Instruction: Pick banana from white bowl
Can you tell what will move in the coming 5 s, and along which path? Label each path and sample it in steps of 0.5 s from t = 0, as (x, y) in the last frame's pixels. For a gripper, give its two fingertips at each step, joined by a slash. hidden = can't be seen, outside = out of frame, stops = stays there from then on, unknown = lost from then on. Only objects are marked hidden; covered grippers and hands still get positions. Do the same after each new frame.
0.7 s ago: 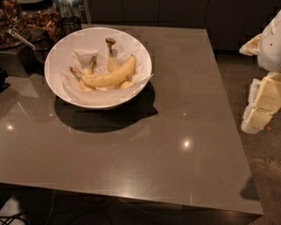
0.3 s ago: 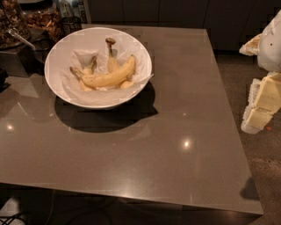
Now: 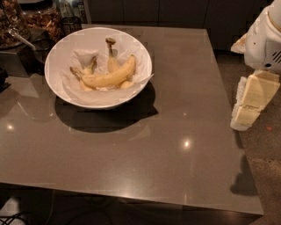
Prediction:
robot gripper: (238, 128)/(236, 115) (221, 120)/(218, 108) (205, 114)/(204, 103) (180, 106)/(179, 95) (158, 96)/(157, 86) (148, 87)/(147, 77) (135, 77)/(135, 66) (125, 76)/(125, 65) (119, 79)/(119, 67) (115, 83)/(115, 71) (114, 89)/(114, 75)

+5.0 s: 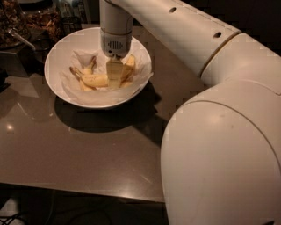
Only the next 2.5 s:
curved yellow banana: (108, 78) (109, 78) (110, 78) (114, 74) (117, 69) (119, 68)
robot gripper: (114, 89)/(114, 75) (114, 87)/(115, 75) (115, 86)/(115, 76) (119, 82)/(119, 72) (122, 78)/(122, 68) (125, 79)/(125, 67)

